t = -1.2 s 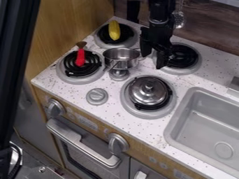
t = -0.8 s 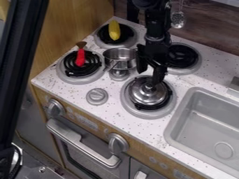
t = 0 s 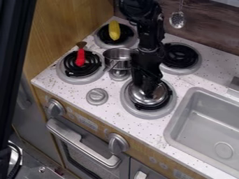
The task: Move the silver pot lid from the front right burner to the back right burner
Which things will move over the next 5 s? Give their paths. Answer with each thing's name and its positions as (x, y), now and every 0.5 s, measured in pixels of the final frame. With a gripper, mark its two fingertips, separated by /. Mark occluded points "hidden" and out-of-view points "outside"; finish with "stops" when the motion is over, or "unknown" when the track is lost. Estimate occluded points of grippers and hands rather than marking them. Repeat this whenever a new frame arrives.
silver pot lid: (148, 91) (148, 91) (148, 91) (149, 91) (149, 91) (162, 79) (176, 66) (180, 60) (178, 58) (178, 56) (180, 53)
black robot gripper: (137, 85)/(149, 96) (142, 89)/(149, 95) (142, 89)/(155, 101) (144, 88)/(154, 97) (145, 88)/(150, 94) (159, 77)/(165, 82) (174, 65)/(179, 70) (178, 59)/(184, 64) (177, 57)/(183, 62) (177, 53)/(183, 58) (178, 47)/(184, 52)

